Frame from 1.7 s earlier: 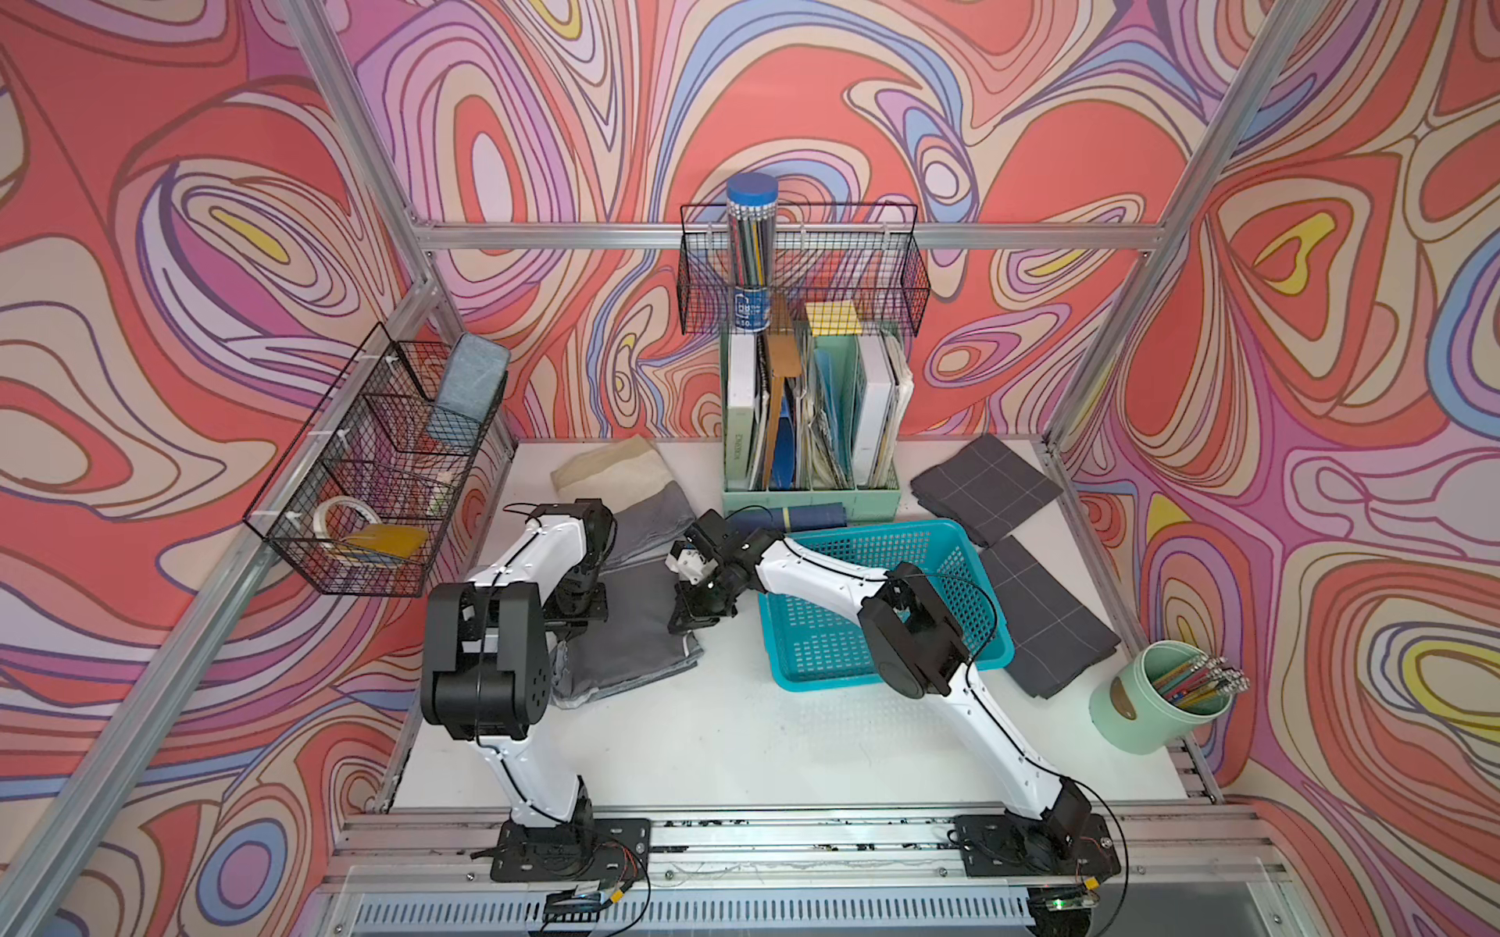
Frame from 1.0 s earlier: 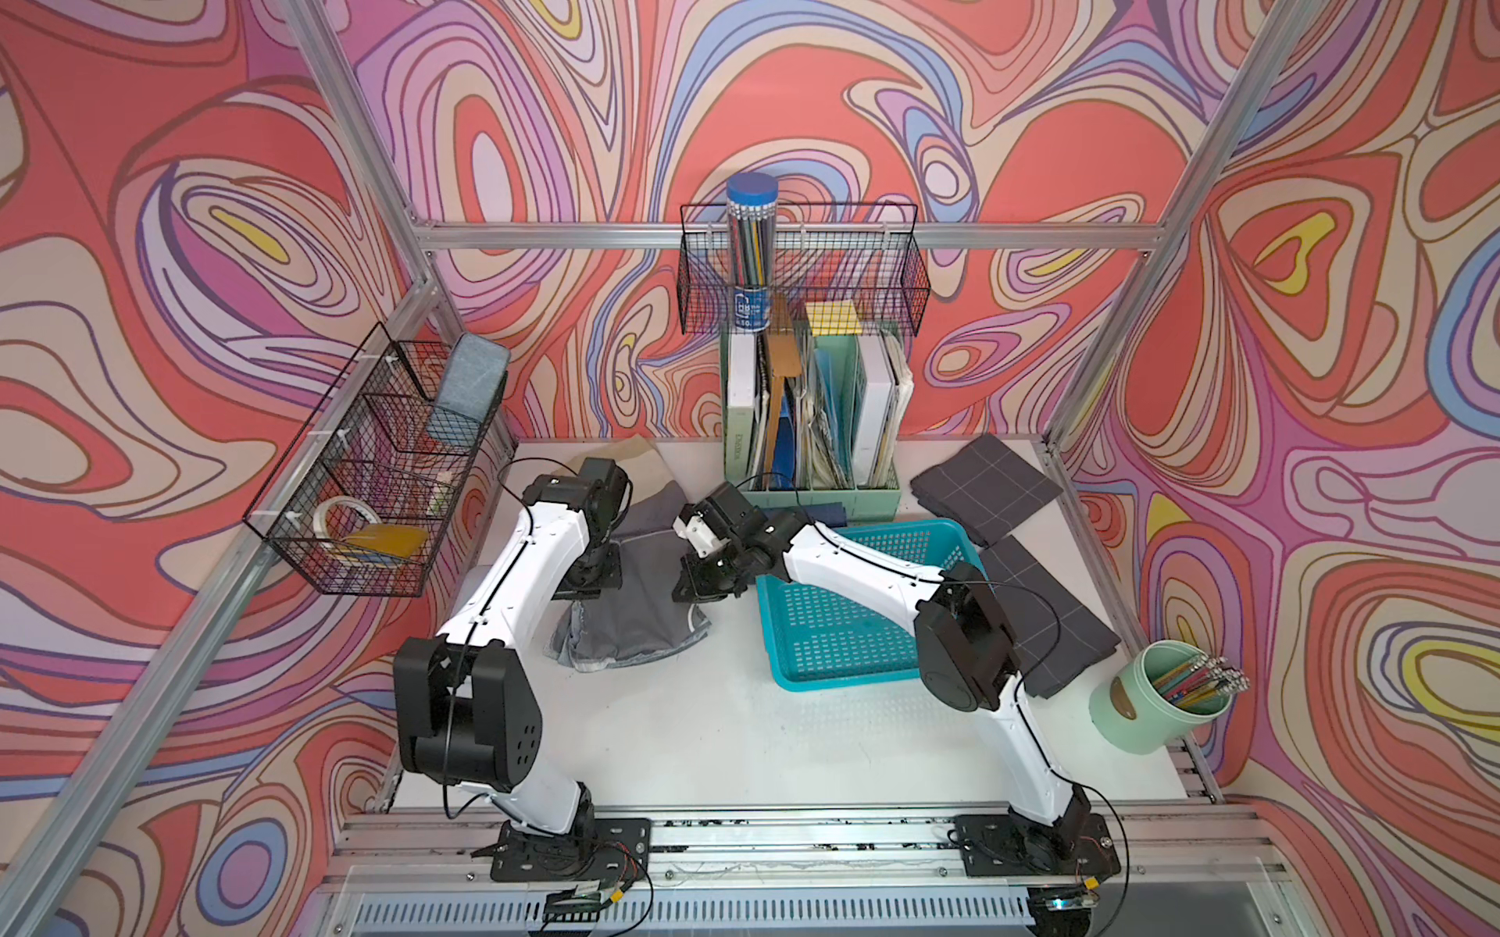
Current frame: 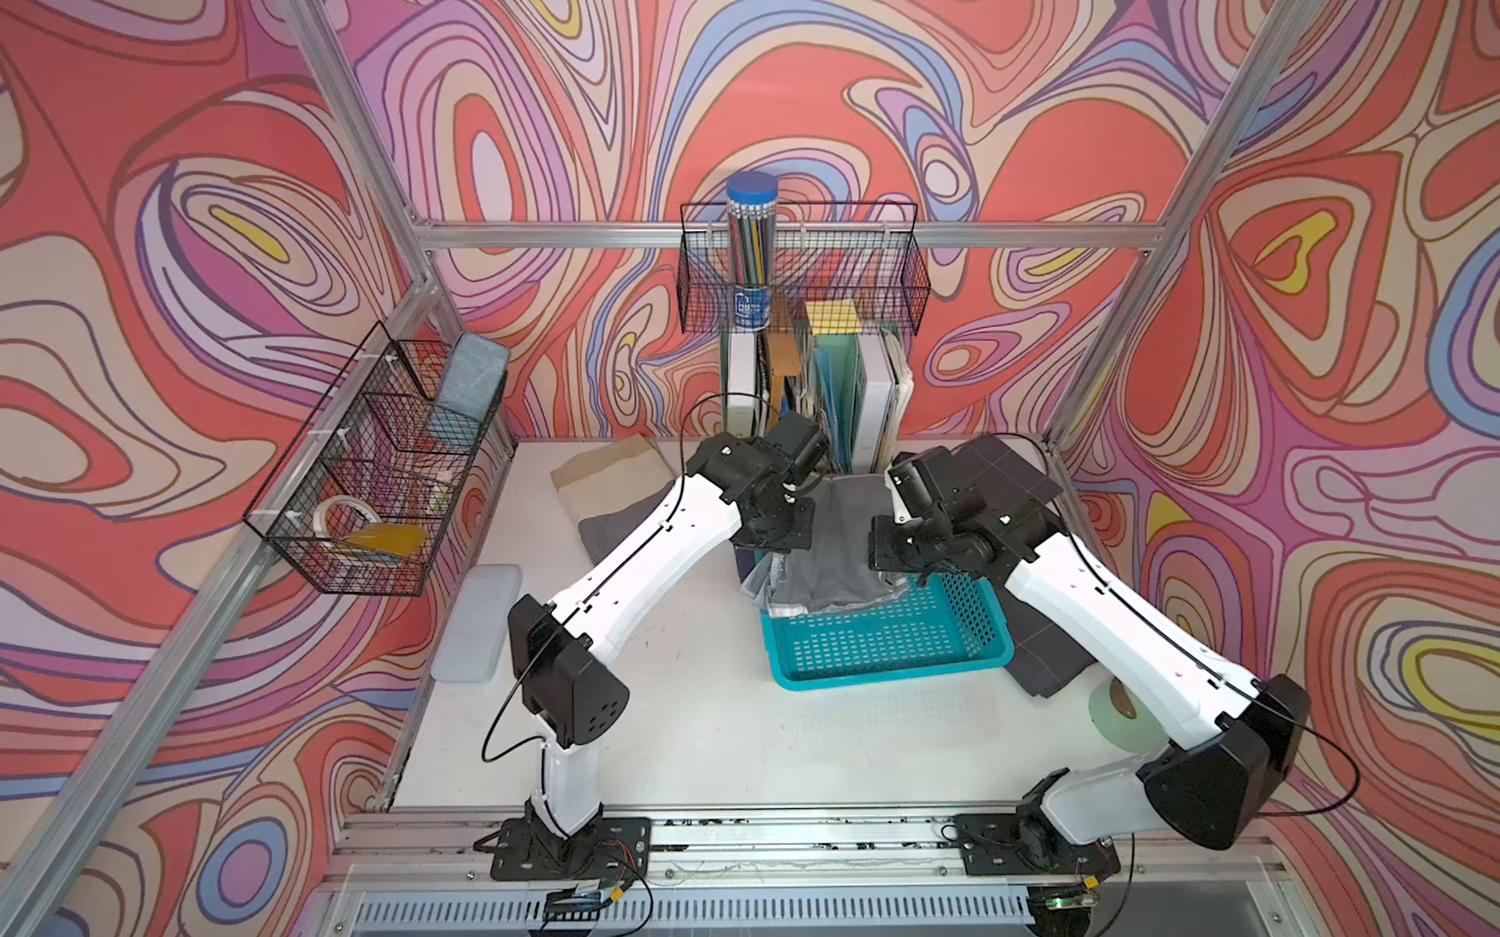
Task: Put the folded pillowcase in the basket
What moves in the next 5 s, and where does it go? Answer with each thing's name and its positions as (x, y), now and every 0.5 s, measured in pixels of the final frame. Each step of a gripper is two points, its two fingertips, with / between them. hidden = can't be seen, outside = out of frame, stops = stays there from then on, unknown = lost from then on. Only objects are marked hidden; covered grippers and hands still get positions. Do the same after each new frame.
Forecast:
plain gray folded pillowcase: (832, 548) (867, 572) (888, 593) (881, 607) (876, 614) (874, 616) (869, 616) (868, 616) (871, 642) (797, 644) (740, 633)
teal plastic basket: (881, 607) (881, 607) (881, 607) (881, 607) (881, 607) (881, 607) (877, 607) (877, 607) (873, 632) (795, 632) (732, 621)
robot's left gripper: (784, 542)/(785, 542) (820, 564)/(822, 564) (818, 597)/(819, 597) (808, 616)/(809, 616) (806, 622)/(808, 623) (788, 620)/(816, 625) (776, 577)/(837, 584) (737, 605)/(791, 614) (768, 612)/(775, 613) (672, 624)/(681, 625) (603, 625)/(614, 626)
robot's right gripper: (875, 549)/(876, 549) (928, 576)/(929, 576) (942, 588)/(943, 588) (934, 608)/(935, 609) (930, 609)/(931, 610) (929, 606)/(948, 608) (936, 559)/(957, 563) (947, 555)/(970, 559) (956, 553)/(978, 557) (935, 547)/(955, 550) (968, 553)/(968, 553)

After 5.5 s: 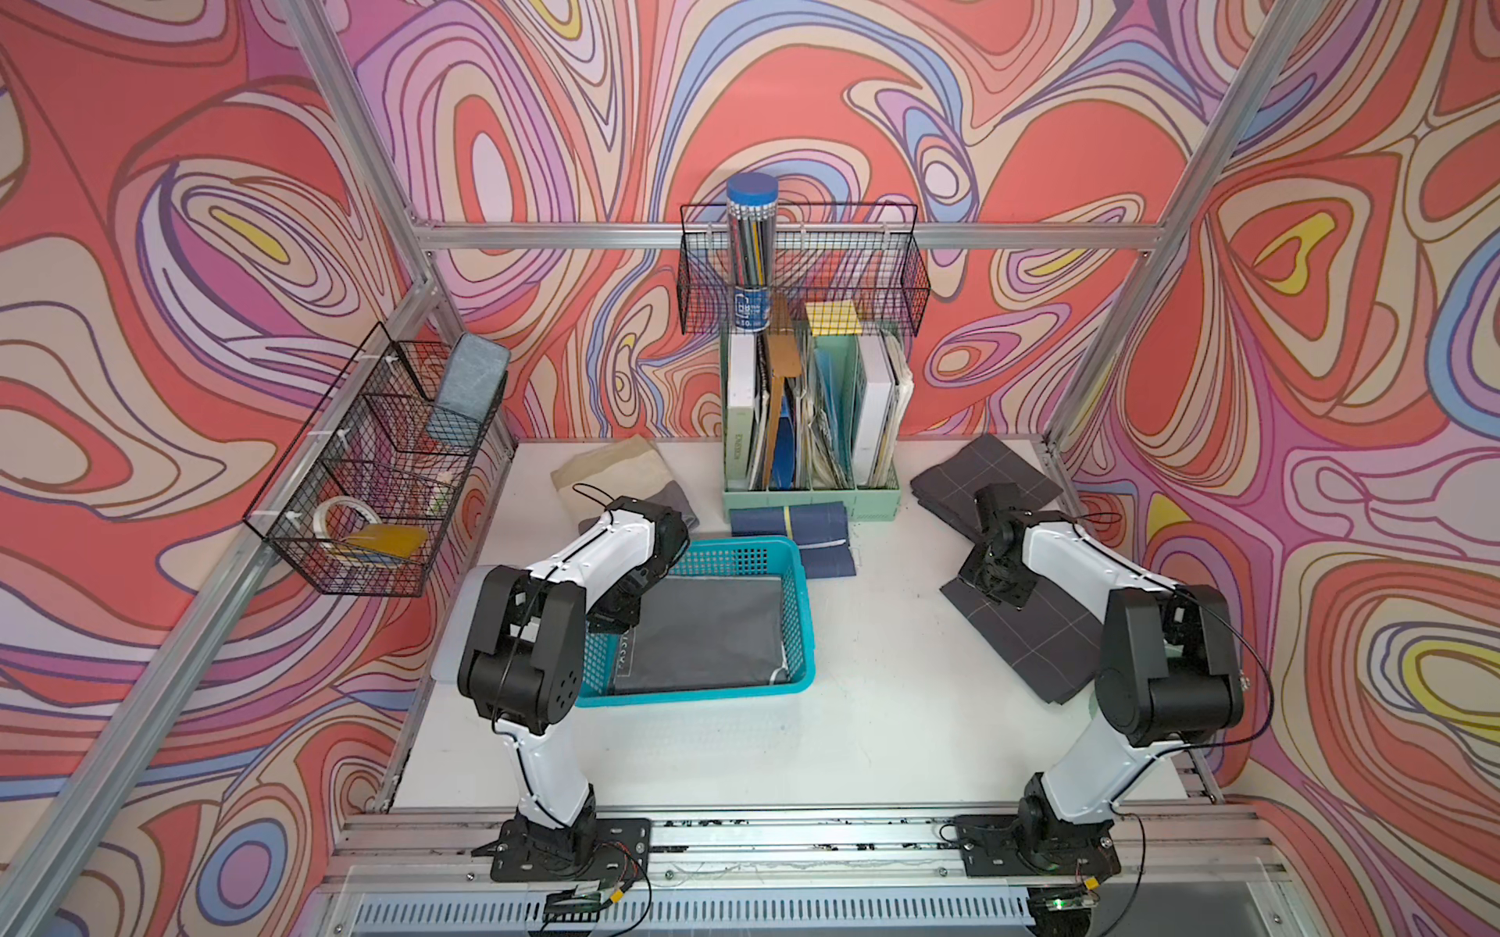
dark checked folded pillowcase: (1038, 623) (1016, 622) (993, 621) (989, 621) (989, 621) (896, 635) (898, 638) (914, 663) (914, 670) (927, 660) (945, 643)
robot's left gripper: (562, 621)/(589, 629) (540, 595)/(596, 609) (556, 559)/(627, 565) (641, 571)/(709, 575) (715, 582)/(780, 595) (723, 583)/(788, 595) (787, 620)/(841, 637) (833, 665)/(887, 687) (820, 663)/(872, 682) (770, 599)/(828, 612) (817, 602)/(870, 617)
robot's right gripper: (987, 595)/(987, 595) (992, 614)/(992, 614) (936, 610)/(936, 610) (945, 567)/(945, 567) (979, 659)/(979, 659) (858, 652)/(858, 652) (897, 553)/(897, 553) (942, 619)/(942, 619) (901, 630)/(901, 630) (849, 661)/(849, 661) (898, 591)/(898, 591)

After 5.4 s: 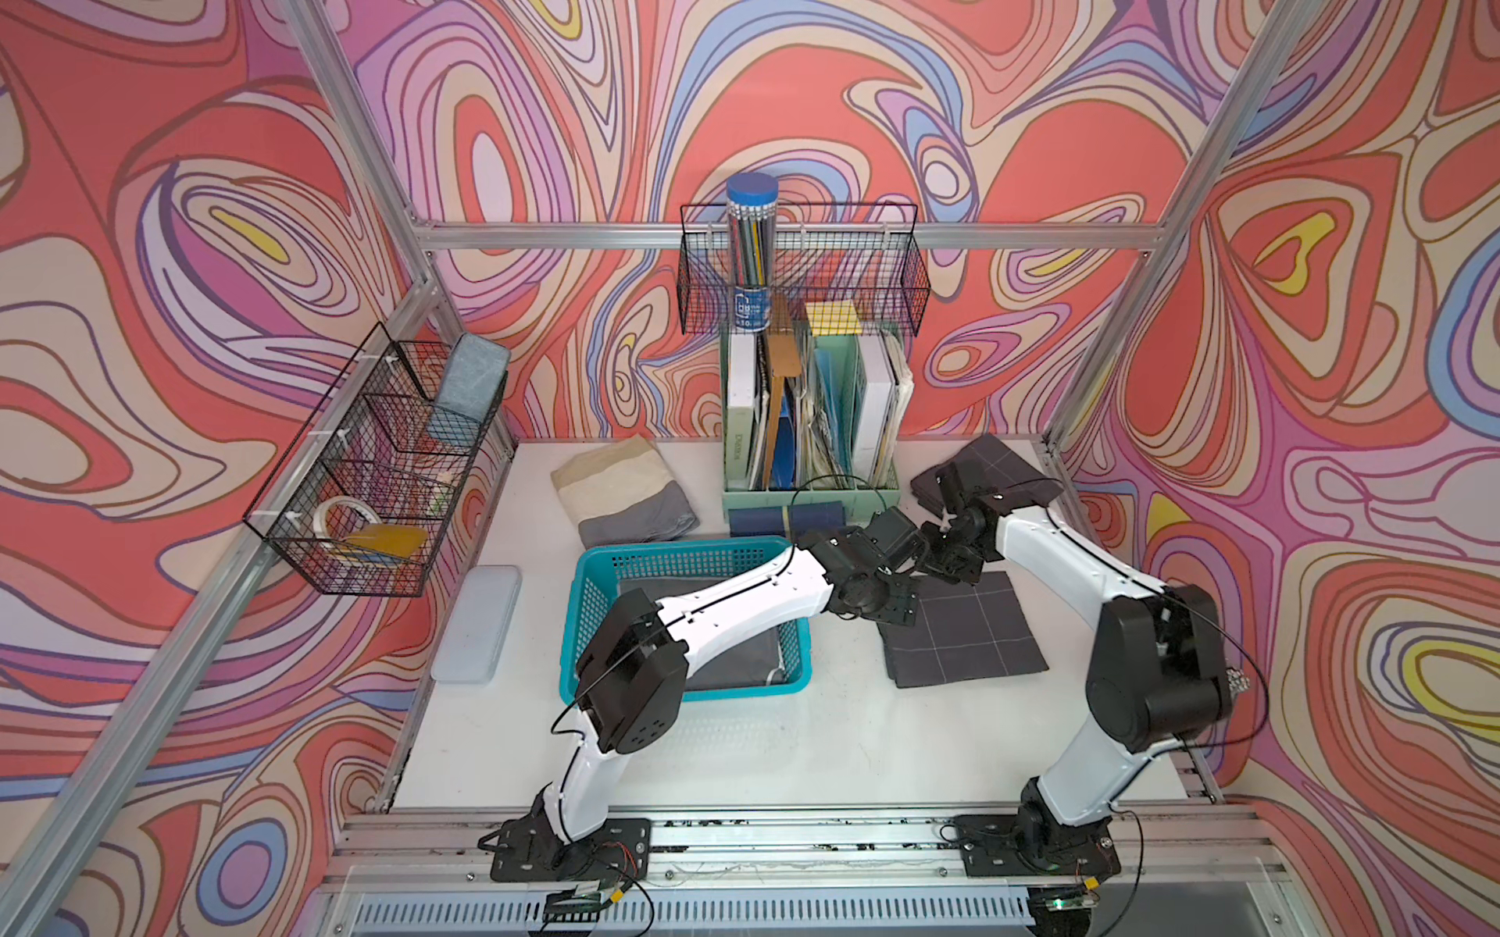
dark checked folded pillowcase: (961, 628) (961, 628) (961, 628) (937, 621) (908, 613) (879, 604) (879, 604) (879, 604) (888, 583) (865, 578) (758, 609)
robot's left gripper: (863, 602)/(911, 611) (868, 643)/(915, 645) (871, 639)/(915, 636) (894, 638)/(926, 633) (892, 622)/(894, 622) (824, 602)/(826, 603) (823, 602)/(825, 603) (825, 601)/(826, 602) (845, 570)/(847, 571) (822, 570)/(825, 571) (687, 582)/(689, 582)
robot's right gripper: (920, 568)/(929, 572) (987, 573)/(1006, 584) (990, 610)/(1004, 619) (986, 624)/(997, 630) (985, 614)/(997, 621) (958, 590)/(988, 608) (930, 612)/(946, 620) (931, 614)/(931, 615) (938, 584)/(939, 585) (907, 565)/(908, 565) (774, 575)/(774, 575)

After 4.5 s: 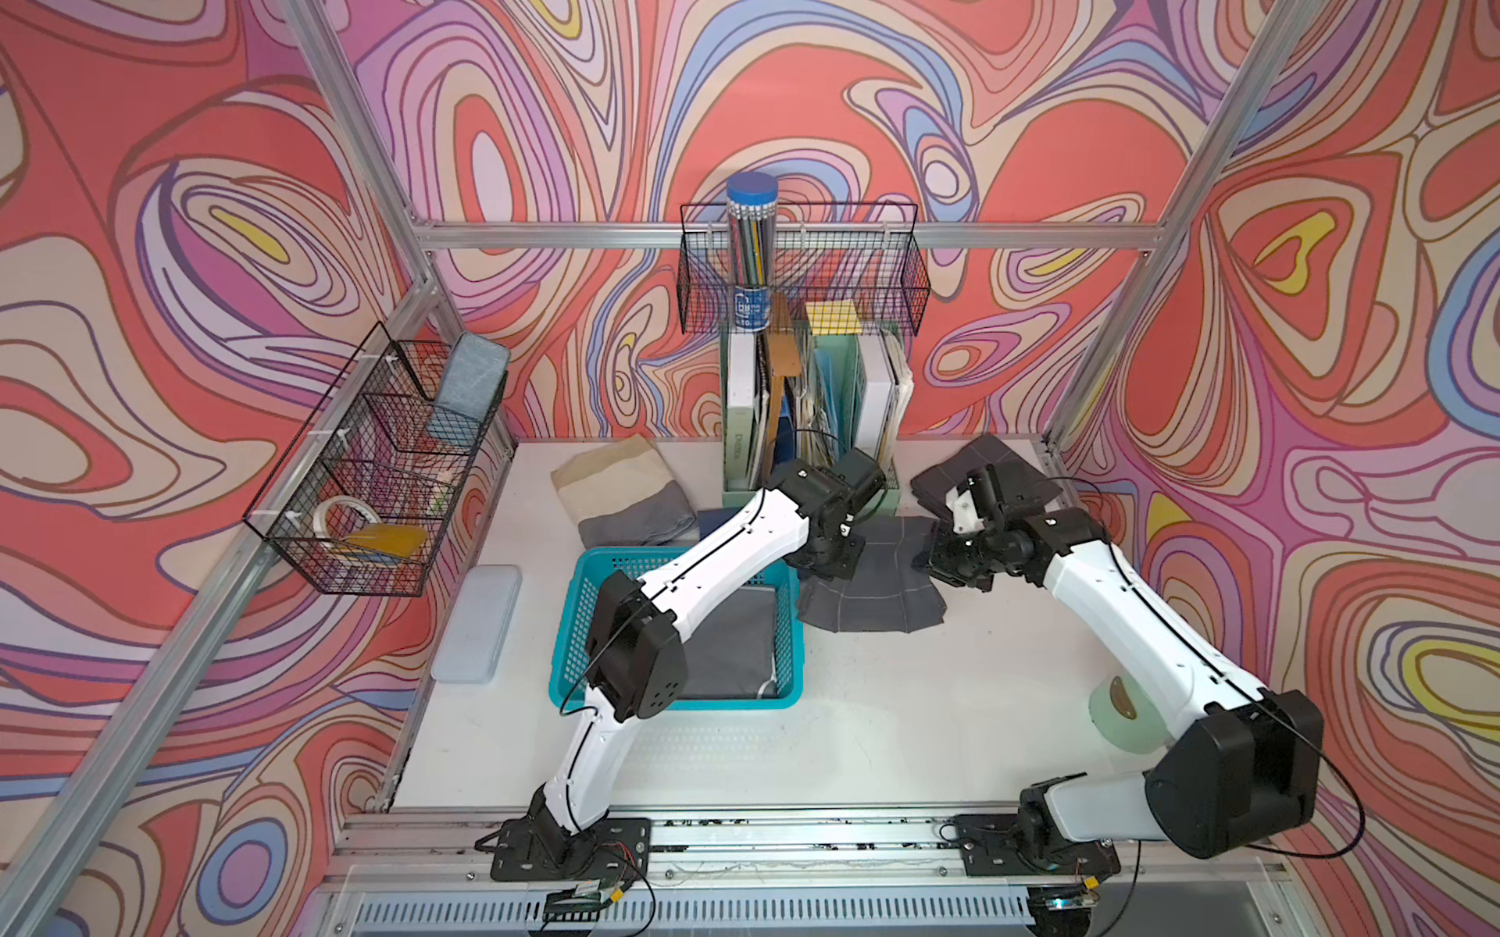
dark checked folded pillowcase: (872, 576) (765, 607) (694, 628) stops
dark checked folded pillowcase: (984, 487) (984, 487) (984, 487) (984, 487) (984, 487) (984, 487) (984, 487) (984, 487) (975, 522) (961, 570) (948, 617)
robot's left gripper: (828, 570)/(830, 571) (694, 579)/(697, 579) (634, 615)/(636, 615) (633, 627)/(635, 627) (624, 637)/(635, 638) (591, 616)/(649, 618) (670, 585)/(671, 585) (739, 580)/(739, 580) (759, 570)/(759, 570) (771, 570)/(771, 570) (776, 577)/(777, 577)
robot's right gripper: (916, 566)/(917, 566) (781, 572)/(782, 573) (740, 608)/(741, 608) (746, 622)/(746, 622) (746, 625)/(750, 625) (749, 623)/(764, 624) (862, 521)/(862, 521) (969, 490)/(969, 490) (946, 491)/(946, 491) (915, 613)/(915, 613) (902, 611)/(902, 611)

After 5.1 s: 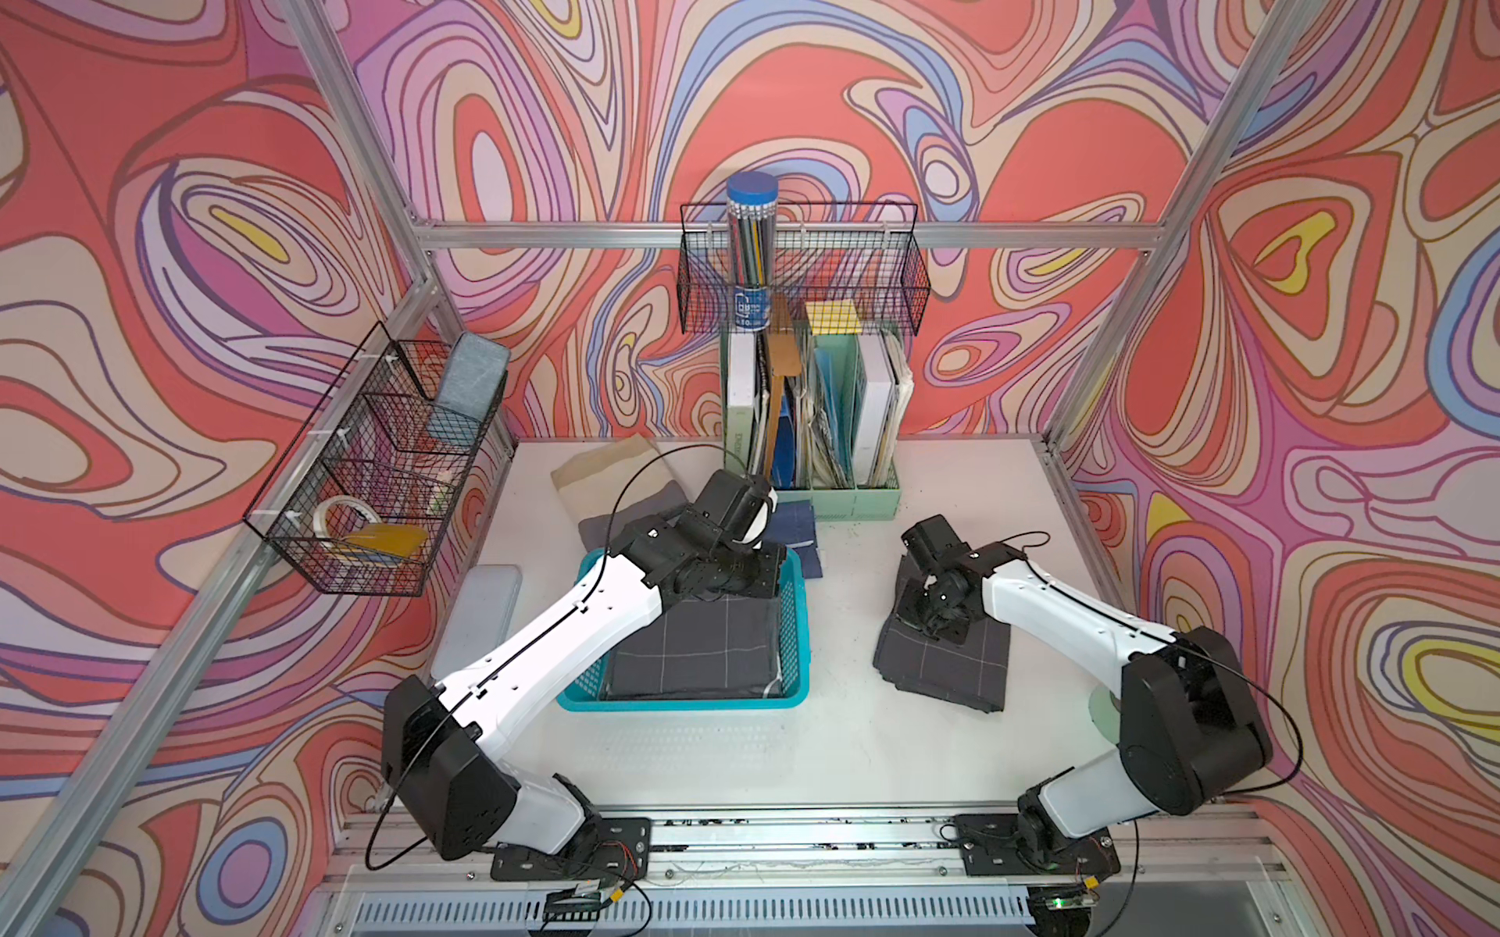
dark checked folded pillowcase: (945, 630) (938, 629) (909, 629) (895, 630) (898, 626) (902, 620) (902, 613) (906, 601) (914, 586) stops
robot's left gripper: (778, 576)/(778, 576) (778, 576)/(779, 576) (763, 577)/(764, 577) (770, 581)/(770, 581) (790, 565)/(791, 565) (826, 562)/(827, 562) (835, 574)/(835, 574) (836, 575)/(836, 575) (858, 566)/(861, 566) (837, 593)/(866, 597) (834, 593)/(860, 595)
robot's right gripper: (915, 629)/(915, 629) (943, 587)/(943, 587) (865, 610)/(865, 610) (934, 668)/(934, 668) (977, 641)/(977, 641) (968, 579)/(968, 579) (949, 679)/(949, 679) (974, 645)/(974, 645) (984, 579)/(984, 579) (963, 560)/(984, 565) (966, 565)/(992, 575)

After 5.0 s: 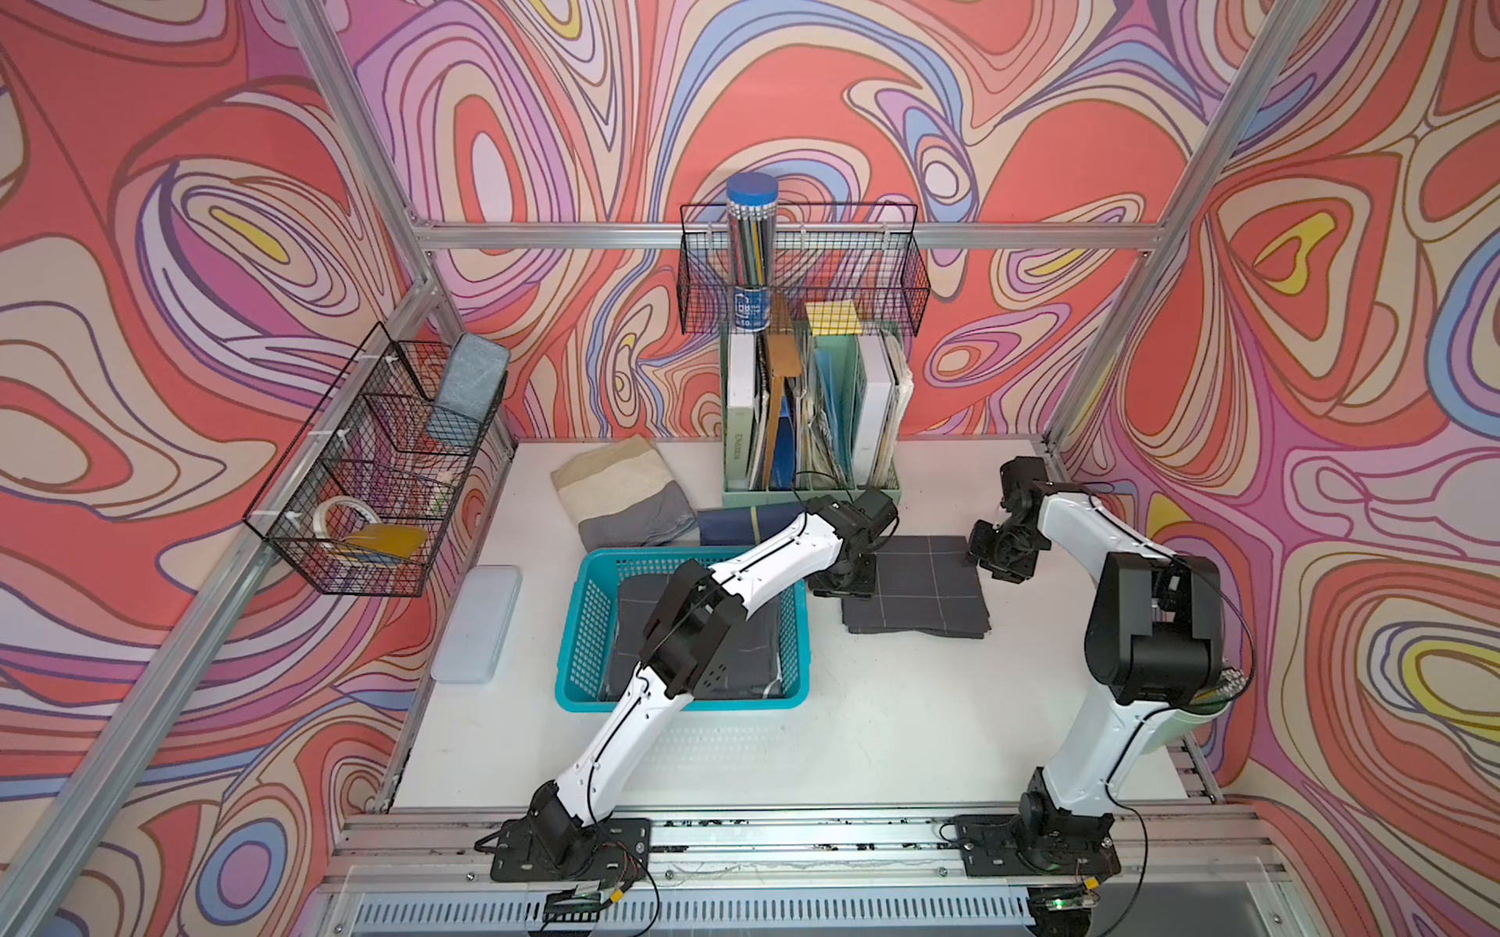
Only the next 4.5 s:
dark checked folded pillowcase: (914, 586) (914, 586) (913, 586) (912, 585) (912, 583) (913, 573) (906, 546) (853, 533) (758, 567) (709, 614)
robot's left gripper: (834, 593)/(860, 595) (847, 591)/(871, 591) (836, 594)/(861, 595) (852, 595)/(863, 595) (863, 595)/(865, 595) (869, 578)/(871, 578) (869, 549)/(871, 549) (823, 533)/(825, 533) (704, 570)/(706, 570) (645, 615)/(647, 615)
robot's right gripper: (966, 565)/(992, 575) (962, 586)/(988, 594) (965, 593)/(990, 599) (949, 594)/(962, 597) (947, 595)/(950, 596) (946, 576)/(949, 577) (939, 546)/(941, 548) (897, 517)/(899, 518) (780, 566)/(783, 566) (748, 606)/(750, 606)

